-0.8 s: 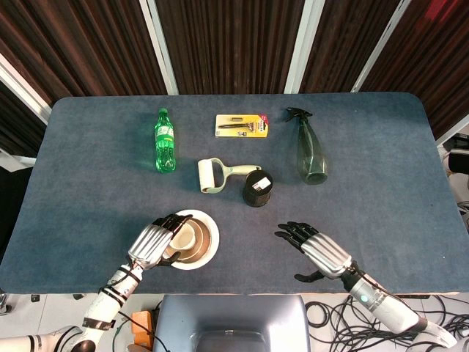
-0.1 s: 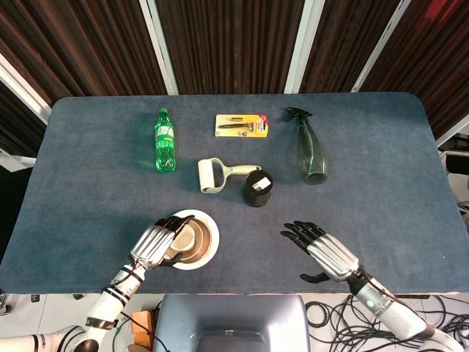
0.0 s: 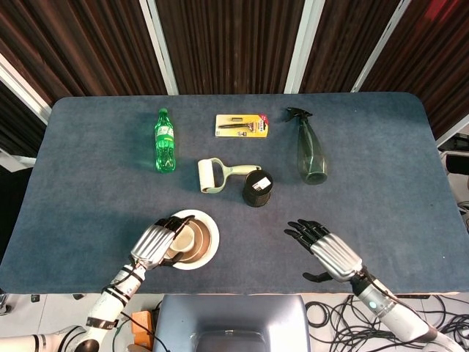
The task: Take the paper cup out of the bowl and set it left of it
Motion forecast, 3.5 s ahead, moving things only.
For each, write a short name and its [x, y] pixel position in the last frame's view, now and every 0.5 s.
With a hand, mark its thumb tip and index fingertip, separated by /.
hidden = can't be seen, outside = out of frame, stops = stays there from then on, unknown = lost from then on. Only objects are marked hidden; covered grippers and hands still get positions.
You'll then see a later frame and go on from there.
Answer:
white paper cup: [182, 238] [181, 241] [176, 240] [143, 239] [120, 245] [116, 243] stops
left hand: [183, 253]/[195, 216] [183, 251]/[194, 216] [177, 250]/[187, 214] [145, 250]/[153, 213] [124, 255]/[130, 220] [116, 259]/[120, 220] [100, 267]/[103, 224] [86, 274]/[88, 229]
right hand: [303, 274]/[284, 231] [366, 266]/[366, 219] [380, 269]/[382, 221] [381, 275]/[381, 227] [380, 278]/[379, 230] [377, 279]/[375, 231] [378, 277]/[377, 228] [379, 275]/[380, 226]

